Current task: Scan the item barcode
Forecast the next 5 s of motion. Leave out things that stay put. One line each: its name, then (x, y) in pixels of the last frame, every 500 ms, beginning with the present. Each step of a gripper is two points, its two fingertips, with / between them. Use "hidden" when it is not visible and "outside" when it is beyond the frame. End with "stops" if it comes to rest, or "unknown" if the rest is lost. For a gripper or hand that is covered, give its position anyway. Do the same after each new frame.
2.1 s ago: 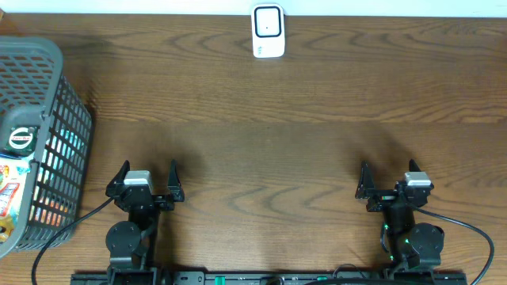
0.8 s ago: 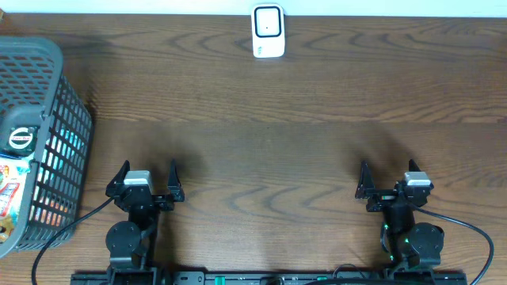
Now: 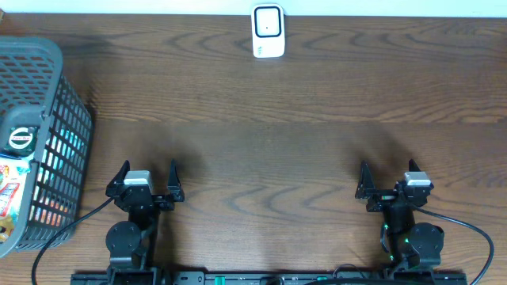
robot's left gripper: (130, 163)/(171, 162) (131, 164)/(172, 163) (127, 141)/(171, 141) (110, 105)/(160, 101) (56, 68)/(108, 51) outside outside/(6, 115) (22, 165)/(43, 135) (29, 162)/(47, 136) (46, 155)/(47, 153) (15, 135)/(16, 133)

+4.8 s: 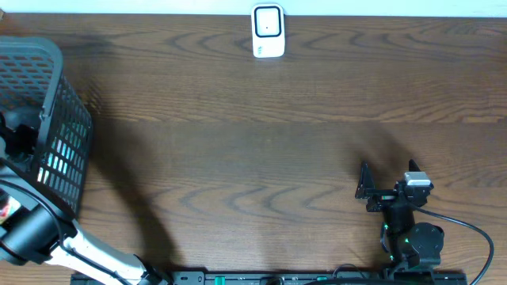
light teal wipes pack: (57, 155) (57, 155) (57, 155) (57, 155) (57, 155) (48, 147) hidden (140, 84) (236, 116) (256, 131) (257, 133)
robot's left gripper: (45, 154)/(45, 153) outside (36, 157)/(48, 135) (48, 166)/(62, 141) (58, 153)/(60, 150) (48, 149)/(49, 147) outside (143, 93)/(145, 92) (233, 119)/(235, 119) (240, 118)/(262, 115) (96, 68)/(126, 51)

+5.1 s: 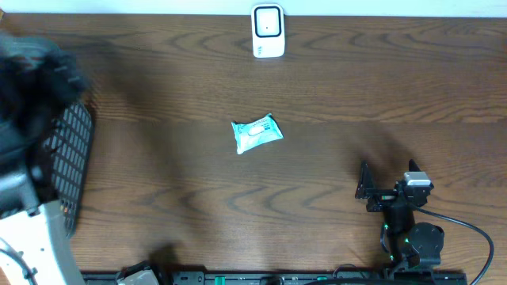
orange tissue pack: hidden (49, 213) (49, 213) (49, 213) hidden hidden hidden (14, 177) hidden (160, 126) (177, 135)
robot's left gripper: (42, 82)/(70, 58) outside (0, 185)/(11, 158) (26, 207)/(37, 182) (40, 213)/(51, 191) (43, 212)/(52, 194) (47, 206)/(48, 203) (20, 178)/(21, 176) outside (138, 102)/(140, 101) (177, 123)/(179, 122)

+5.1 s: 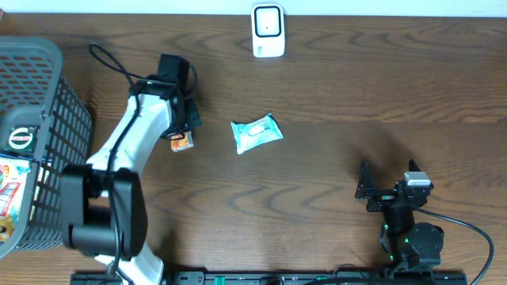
robot's left gripper: (180, 126)/(182, 125) (170, 132)/(195, 124) (104, 55)/(144, 38) outside outside/(3, 129) (2, 153)/(32, 129) outside/(35, 129) (15, 146)/(44, 135) (19, 144)/(41, 136) outside outside/(9, 39)

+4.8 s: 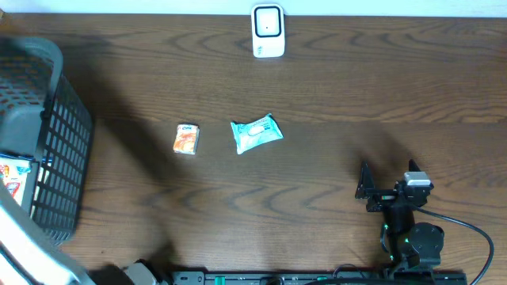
dark green packet with round label: hidden (132, 52) (272, 92) (282, 107) (293, 122) (299, 131) stops
robot's left gripper: outside (123, 72)/(152, 69) (254, 96)/(276, 98) (284, 120)/(305, 122) (272, 122)/(308, 124) (38, 59)/(80, 30) outside outside/(8, 147) outside outside outside

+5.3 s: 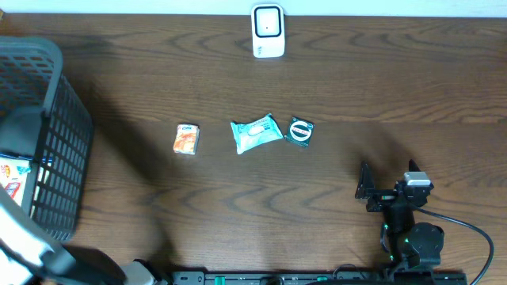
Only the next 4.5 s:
small teal tissue pack: hidden hidden (222, 108) (217, 97) stops
robot's left gripper: outside (126, 82)/(127, 81) (216, 119)/(218, 119) (178, 105)/(203, 95) outside (3, 194)/(30, 162) (13, 203)/(44, 175) (19, 196)/(32, 184) (24, 191)/(25, 190) outside

